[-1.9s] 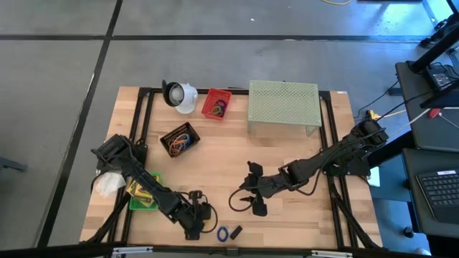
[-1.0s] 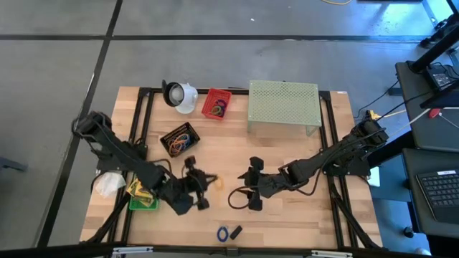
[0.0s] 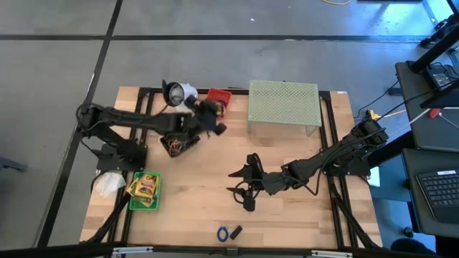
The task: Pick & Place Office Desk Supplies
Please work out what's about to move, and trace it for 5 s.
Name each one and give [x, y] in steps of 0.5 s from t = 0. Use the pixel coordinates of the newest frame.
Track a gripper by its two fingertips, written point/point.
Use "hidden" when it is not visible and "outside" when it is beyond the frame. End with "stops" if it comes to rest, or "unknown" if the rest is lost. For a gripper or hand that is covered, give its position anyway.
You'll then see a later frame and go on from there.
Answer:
blue hair tie: [222, 234] [222, 234] [222, 234] [222, 234] [222, 234] [222, 234] [222, 234] [225, 230] [226, 227] [223, 216] [221, 195]
robot's left gripper: [216, 105]/[216, 106] [217, 96]/[217, 97] [215, 97]/[217, 99] [218, 100]/[223, 106] [220, 175]/[218, 183] [226, 212]/[224, 222] [225, 220]/[222, 231] [225, 219]/[223, 227] [224, 221]/[223, 223] [222, 215]/[222, 215] [219, 192]/[219, 192]
robot's right gripper: [227, 188]/[229, 176] [227, 188]/[229, 176] [227, 189]/[229, 176] [228, 190]/[229, 177] [231, 192]/[232, 180] [233, 198]/[233, 186] [235, 201]/[234, 189] stops

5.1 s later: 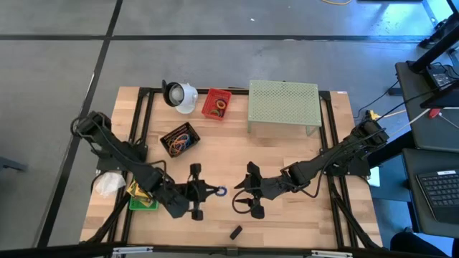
blue hair tie: [221, 191] [222, 163] [222, 115] hidden hidden hidden [214, 105] stops
small black rectangular stick: [236, 232] [236, 232] [236, 232] [236, 232] [236, 232] [236, 232] [236, 232] [236, 232] [238, 225] [236, 212] [231, 193]
robot's left gripper: [219, 189]/[219, 190] [220, 162]/[220, 162] [221, 115]/[221, 115] [213, 97]/[213, 97] [214, 101]/[216, 103] [216, 106]/[220, 113] [222, 147]/[224, 155] [219, 161]/[220, 169] [218, 167]/[219, 173] [213, 181]/[213, 189] [223, 187]/[222, 200]
robot's right gripper: [235, 201]/[235, 189] [235, 200]/[235, 188] [233, 195]/[234, 183] [233, 195]/[234, 183] [233, 195]/[234, 183] [244, 214]/[240, 203] [246, 229]/[239, 219] [241, 232]/[234, 223] [239, 229]/[238, 228] [230, 207]/[229, 206] [225, 185]/[225, 184]

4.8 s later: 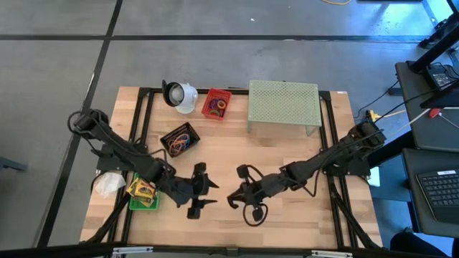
small black rectangular stick: [232, 203] [229, 180] [226, 163] [225, 158] [224, 158] hidden hidden hidden hidden hidden hidden
robot's left gripper: [218, 187]/[217, 200] [224, 173]/[225, 186] [222, 154]/[227, 166] [225, 155]/[226, 158] [224, 155]/[224, 155] [188, 131]/[188, 131] [182, 138]/[182, 138] [179, 134]/[182, 140] [197, 124]/[199, 131] [216, 117]/[216, 124] [213, 116]/[213, 121]
robot's right gripper: [228, 200]/[228, 199] [225, 172]/[226, 171] [226, 155]/[226, 154] [225, 154]/[225, 154] [225, 160]/[229, 151] [233, 160]/[239, 146] [233, 163]/[238, 150] [233, 163]/[238, 151] [234, 163]/[238, 151] [237, 164]/[242, 151] [239, 164]/[243, 151]

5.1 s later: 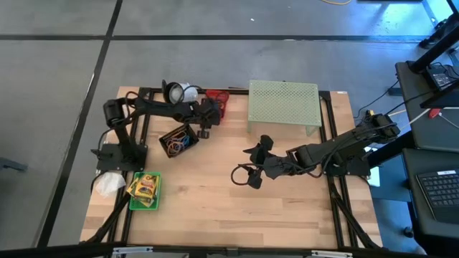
orange hair tie: [220, 104] [223, 105] [234, 114] [237, 153] [249, 161] [247, 155] [246, 155] [246, 155] [246, 155] [244, 155] [247, 156]
blue hair tie: hidden hidden [227, 115] [229, 152] [240, 162] [239, 154] [239, 153] [239, 153] [239, 153] [236, 156] [239, 158]
red plastic basket: [215, 104] [218, 105] [228, 115] [232, 153] [243, 164] [242, 156] [242, 156] [242, 156] [242, 156] [240, 159] [246, 161]
robot's left gripper: [213, 118]/[213, 122] [215, 121]/[215, 121] [225, 131]/[225, 131] [224, 169]/[223, 169] [236, 181]/[236, 181] [237, 171]/[236, 172] [227, 166]/[226, 173] [206, 167]/[207, 173] [197, 173]/[197, 180] stops
robot's right gripper: [239, 164]/[243, 151] [239, 164]/[244, 151] [243, 175]/[244, 160] [246, 188]/[243, 173] [251, 197]/[248, 182] [252, 196]/[251, 181] [244, 188]/[245, 175] [237, 179]/[240, 168] [238, 176]/[240, 169] [239, 176]/[240, 176] [246, 179]/[246, 179]

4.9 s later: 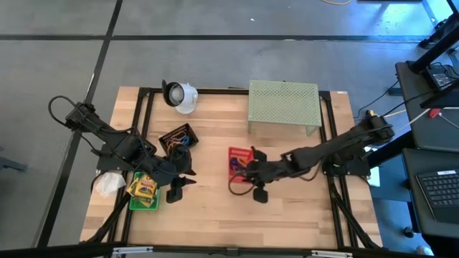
orange hair tie: [242, 161] [267, 137] [294, 114] hidden hidden hidden hidden hidden hidden [314, 97] [314, 97]
blue hair tie: [235, 163] [259, 138] [286, 115] [300, 103] [304, 96] hidden hidden hidden hidden [306, 95] [306, 95]
red plastic basket: [241, 166] [265, 141] [291, 118] [305, 106] [309, 99] stops
robot's left gripper: [196, 175]/[196, 182] [196, 173]/[196, 180] [199, 165]/[199, 172] [199, 162]/[200, 169] [199, 163]/[200, 170] [199, 163]/[200, 170] [199, 163]/[200, 170] [199, 162]/[200, 169] [188, 149]/[190, 158] [176, 147]/[177, 155] [170, 152]/[168, 160]
robot's right gripper: [242, 181]/[242, 181] [263, 162]/[263, 162] [288, 134]/[288, 134] [306, 121]/[306, 121] [307, 113]/[308, 113] [306, 113]/[307, 112] [303, 113]/[306, 107] [301, 106]/[306, 97] [290, 118]/[294, 109] [274, 136]/[276, 127] [271, 147]/[272, 138]

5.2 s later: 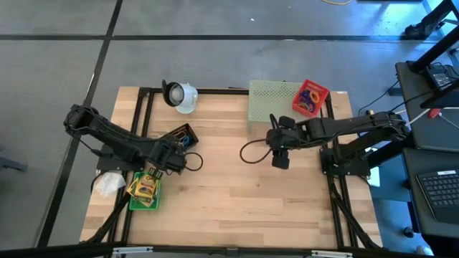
black basket with cables: [179, 140] [179, 140] [186, 142] [197, 146] [224, 149] [229, 149] [229, 148] [229, 148] [229, 148] [227, 150] [228, 158]
robot's left gripper: [171, 153]/[167, 160] [171, 151]/[167, 158] [173, 156]/[172, 157] [194, 159]/[194, 159] [224, 164]/[223, 165] [230, 165]/[229, 168] [209, 157]/[209, 165] [180, 156]/[183, 164] stops
robot's right gripper: [271, 149]/[272, 140] [270, 153]/[271, 143] [270, 154]/[271, 144] [270, 154]/[271, 144] [269, 155]/[270, 145] [268, 157]/[270, 147] [241, 161]/[243, 151] [225, 169]/[228, 160] [223, 169]/[226, 160] [225, 170]/[225, 167] [228, 176]/[228, 176]

